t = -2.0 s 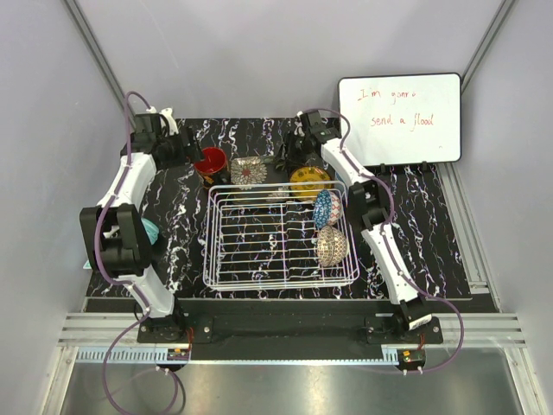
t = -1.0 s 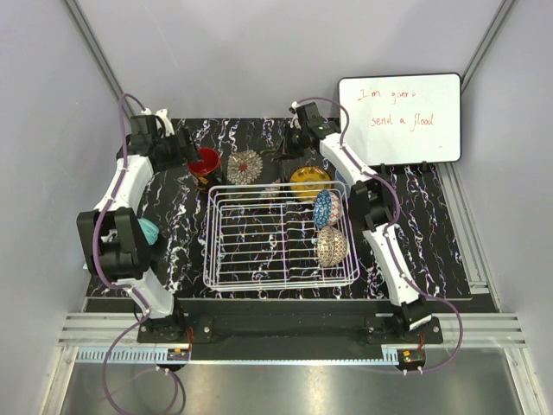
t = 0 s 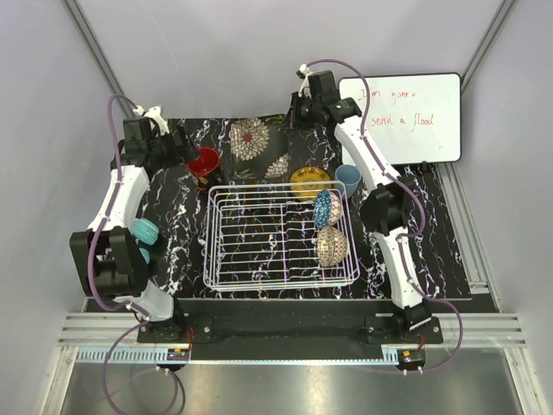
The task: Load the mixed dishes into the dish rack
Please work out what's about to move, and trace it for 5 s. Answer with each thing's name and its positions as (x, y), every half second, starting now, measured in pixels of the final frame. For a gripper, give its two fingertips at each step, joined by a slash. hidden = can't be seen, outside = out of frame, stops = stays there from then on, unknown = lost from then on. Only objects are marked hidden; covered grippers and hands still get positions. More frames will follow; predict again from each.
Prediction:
black floral square plate: (260, 150) (273, 154) (288, 186) (291, 183) (296, 188) (297, 192) (289, 180) (282, 178) (286, 183) stops
robot's left gripper: (173, 160)/(198, 153) (174, 152)/(200, 147) (218, 160)/(233, 164) (202, 169)/(228, 177) (173, 185)/(205, 201) (194, 195)/(224, 204) (199, 188)/(229, 192) (196, 186)/(227, 190) (199, 180)/(230, 183) (214, 154)/(244, 157) (243, 151)/(265, 162)
robot's right gripper: (283, 127)/(283, 127) (298, 128)/(298, 128) (313, 160)/(313, 160) (318, 154)/(318, 154) (325, 159)/(325, 159) (323, 171)/(323, 171) (315, 154)/(315, 154) (306, 153)/(306, 153) (312, 161)/(312, 161) stops

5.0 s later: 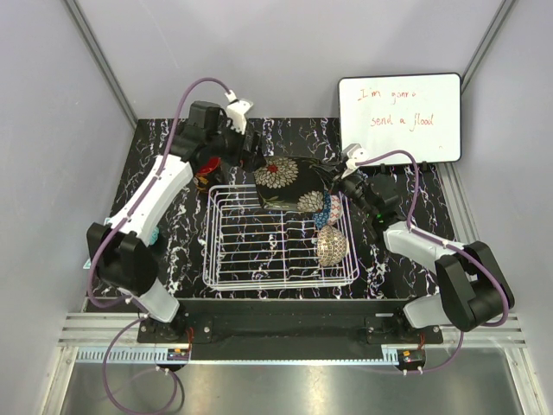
black floral square plate: (290, 184) (290, 184) (292, 184) (292, 184) (293, 187) (292, 197) (296, 206) (296, 210) (289, 223) (287, 226) (286, 227)
blue and red patterned bowl: (327, 208) (327, 208) (328, 212) (328, 212) (328, 212) (330, 214) stops
robot's left gripper: (243, 151)/(265, 162) (263, 156)/(274, 171) (271, 164)/(271, 165) (272, 166)/(272, 167) (274, 167)/(275, 168) (270, 182)/(270, 184) (277, 195)/(277, 197) (277, 202)/(277, 205) (269, 224)/(266, 250) (268, 205)/(269, 238) (213, 197)/(228, 224)
robot's right gripper: (316, 163)/(316, 163) (316, 162)/(316, 162) (320, 159)/(320, 159) (316, 160)/(323, 155) (318, 155)/(346, 138) (332, 148)/(364, 134) (337, 153)/(370, 141) (338, 157)/(370, 149) (334, 156)/(364, 148) (324, 151)/(353, 144) (291, 188)/(314, 165)

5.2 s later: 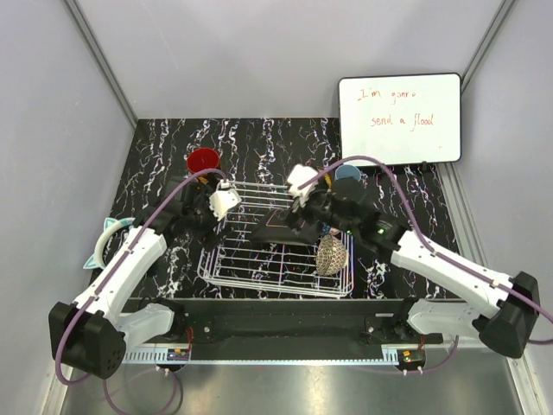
black floral square plate: (286, 227) (287, 228) (288, 229) (291, 228) (296, 222) (300, 216) (303, 213) (306, 212) stops
blue and red patterned bowl: (333, 217) (333, 217) (333, 217) (333, 217) (333, 217) (333, 217) (334, 217) (334, 222) (334, 228) stops
brown and white patterned bowl: (331, 255) (331, 255) (331, 255) (331, 255) (331, 255) (329, 255) (327, 255) (323, 259) (321, 264) stops
robot's left gripper: (209, 214)/(224, 239) (207, 215)/(225, 238) (206, 213)/(225, 235) (206, 212)/(224, 234) (204, 221)/(222, 243) (203, 229)/(221, 250) (203, 228)/(221, 249) (204, 224)/(222, 245) stops
robot's right gripper: (275, 213)/(293, 183) (269, 243)/(277, 211) (271, 247)/(274, 217) (272, 236)/(274, 220) (287, 221)/(289, 213) (286, 207)/(289, 199) (285, 206)/(289, 198) (293, 198)/(293, 197) (297, 199)/(297, 197) (297, 196)/(297, 195) (286, 186)/(287, 184)

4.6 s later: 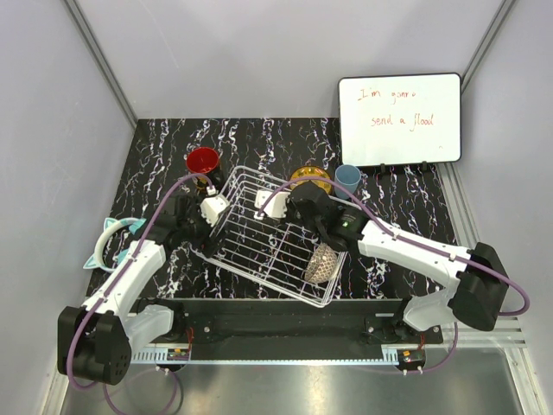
robot's right gripper: (295, 195)/(296, 193) (286, 186)/(287, 184) (287, 184)/(287, 182) (297, 175)/(297, 174) (300, 177)/(301, 175) (295, 179)/(295, 178) (295, 182)/(296, 180) (307, 183)/(308, 181) (310, 186)/(312, 181) (320, 194)/(329, 177) (330, 202)/(346, 178)

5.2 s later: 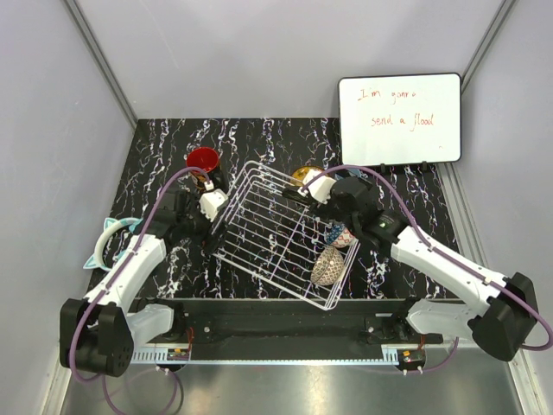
black floral square plate: (316, 205) (316, 205) (316, 203) (316, 200) (316, 199) (319, 199) (327, 195) (336, 196) (336, 203) (333, 206) (334, 208)
robot's left gripper: (205, 222)/(224, 241) (206, 214)/(225, 233) (216, 181)/(236, 194) (215, 194)/(235, 205) (206, 202)/(227, 214) (205, 206)/(226, 218) stops
robot's right gripper: (335, 202)/(352, 178) (335, 204)/(354, 179) (334, 201)/(348, 184) (341, 192)/(342, 191) (341, 191)/(342, 190) (346, 188)/(347, 187) (355, 186)/(355, 185) (369, 191)/(369, 190) (360, 200)/(360, 199) (347, 208)/(361, 188) (349, 209)/(374, 185)

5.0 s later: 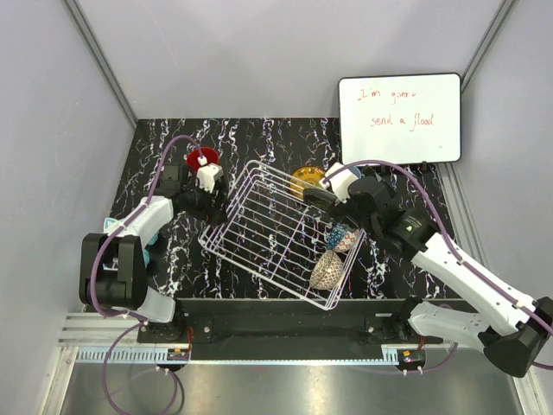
black floral square plate: (334, 208) (326, 221) (326, 222) (321, 223) (311, 220) (302, 211) (297, 205) stops
white wire dish rack: (283, 235) (283, 235) (283, 235) (279, 236) (273, 236) (268, 230) (265, 225) (265, 228) stops
blue and red patterned bowl: (342, 236) (337, 246) (337, 247) (333, 249) (326, 248) (321, 237) (318, 229) stops
brown and white patterned bowl: (326, 271) (321, 281) (321, 282) (316, 283) (309, 281) (309, 269) (309, 261) (312, 262) stops
robot's left gripper: (205, 208)/(226, 219) (205, 205)/(226, 215) (209, 197)/(230, 205) (205, 200)/(226, 209) (192, 209)/(214, 218) (190, 216)/(211, 225) (191, 228)/(211, 239) (197, 238)/(211, 255) (194, 229)/(207, 248) (186, 168)/(203, 187) (216, 136)/(232, 150)
robot's right gripper: (349, 209)/(374, 185) (351, 201)/(384, 183) (343, 214)/(377, 211) (349, 223)/(381, 225) (339, 218)/(369, 220) (328, 203)/(357, 202) (321, 196)/(350, 193) (312, 193)/(340, 191) (313, 194)/(341, 190) (306, 139)/(337, 139) (290, 164)/(316, 165)

